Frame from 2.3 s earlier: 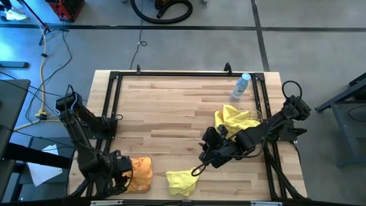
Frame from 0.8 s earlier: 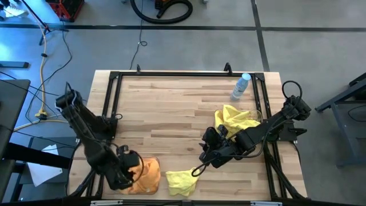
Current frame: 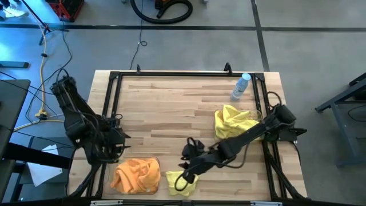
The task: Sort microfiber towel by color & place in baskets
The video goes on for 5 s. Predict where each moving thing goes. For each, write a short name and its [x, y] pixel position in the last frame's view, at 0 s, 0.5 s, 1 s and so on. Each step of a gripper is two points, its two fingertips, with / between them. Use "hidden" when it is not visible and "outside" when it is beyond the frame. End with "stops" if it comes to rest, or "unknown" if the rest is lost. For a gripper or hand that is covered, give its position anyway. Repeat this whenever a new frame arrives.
yellow microfiber towel: [182, 181] [182, 181] [183, 181] [190, 174] [197, 167] [206, 158] [220, 142] [235, 126] [238, 124] stops
robot's left gripper: [131, 139]/[131, 146] [127, 133]/[127, 140] [127, 133]/[127, 140] [127, 132]/[127, 140] [130, 131]/[130, 138] [135, 126]/[136, 133] [148, 117]/[150, 124] [166, 108]/[169, 114] [168, 108]/[171, 114] stops
robot's right gripper: [180, 165]/[182, 160] [180, 184]/[182, 175] [184, 187]/[185, 179] [190, 182]/[190, 181] [198, 168]/[198, 167] [205, 157]/[205, 157] [234, 129]/[234, 129] [233, 129]/[233, 129] [229, 130]/[230, 129] [229, 130]/[231, 125] [236, 117]/[241, 114]

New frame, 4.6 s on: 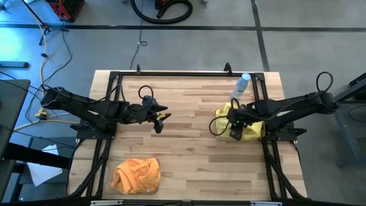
robot's left gripper: [168, 108]/[171, 114] [168, 110]/[171, 115] [168, 110]/[171, 115] [168, 111]/[171, 116] [169, 111]/[171, 117] [168, 111]/[171, 117] [162, 115]/[163, 116] [156, 116]/[156, 116] [148, 113]/[148, 113] [143, 114]/[143, 114] [145, 118]/[145, 118]
robot's right gripper: [230, 129]/[232, 124] [236, 119]/[242, 115] [236, 126]/[241, 123] [227, 119]/[232, 115] [223, 127]/[227, 122] [228, 122]/[231, 117] [231, 120]/[233, 116] [228, 114]/[228, 114] stops

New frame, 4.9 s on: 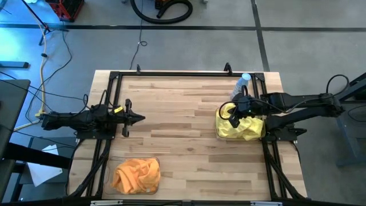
robot's right gripper: [228, 112]/[228, 112] [228, 112]/[228, 112] [227, 113]/[227, 113] [230, 118]/[230, 118] [234, 117]/[234, 117] [230, 120]/[230, 120] stops

